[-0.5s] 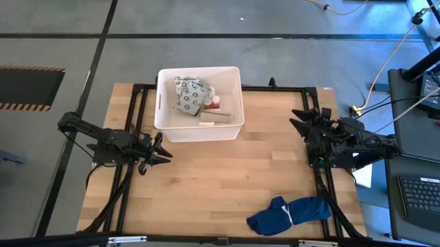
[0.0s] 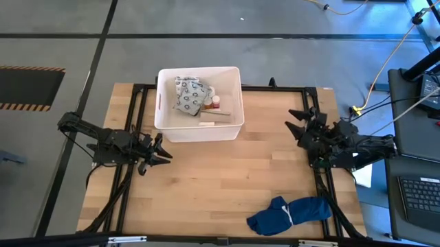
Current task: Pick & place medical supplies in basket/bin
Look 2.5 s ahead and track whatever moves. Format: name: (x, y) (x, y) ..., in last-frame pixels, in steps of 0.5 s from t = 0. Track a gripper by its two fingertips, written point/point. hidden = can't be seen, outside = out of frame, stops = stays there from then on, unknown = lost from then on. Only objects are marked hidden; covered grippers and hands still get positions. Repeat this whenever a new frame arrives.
robot's right gripper: (285, 121)/(289, 110) (276, 130)/(280, 119) stops

